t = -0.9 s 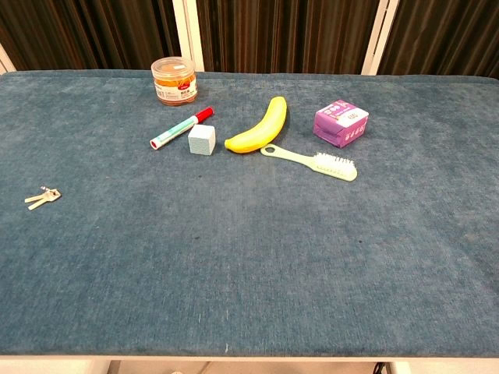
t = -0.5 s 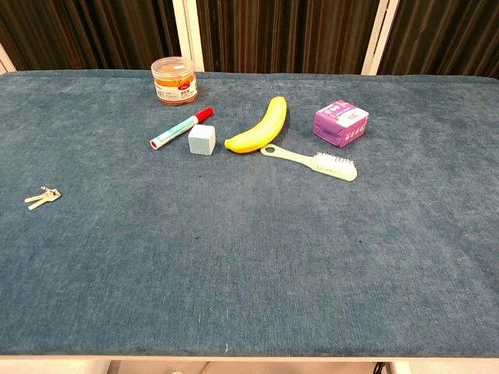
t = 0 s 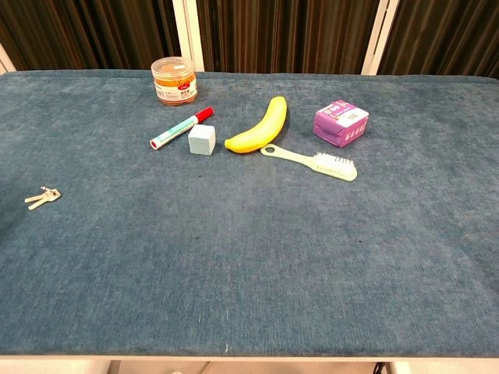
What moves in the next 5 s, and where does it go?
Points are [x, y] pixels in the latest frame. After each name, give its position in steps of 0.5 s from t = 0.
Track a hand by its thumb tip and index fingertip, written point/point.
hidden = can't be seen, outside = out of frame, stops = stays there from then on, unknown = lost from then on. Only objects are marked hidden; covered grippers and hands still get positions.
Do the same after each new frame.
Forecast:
bunch of metal keys: [45, 197] [45, 197] [45, 197] [45, 197] [45, 197] [45, 197] [45, 197] [45, 198] [43, 202] [37, 203] [24, 162]
left robot hand: outside [1, 193]/[35, 143] [26, 190]/[56, 154] [34, 195]/[61, 167] [34, 198]/[57, 177] [44, 197]/[64, 182] [44, 191]/[57, 184] [45, 192]/[55, 190] [45, 191]/[52, 195] [41, 185]/[47, 195] [27, 143]/[35, 154]

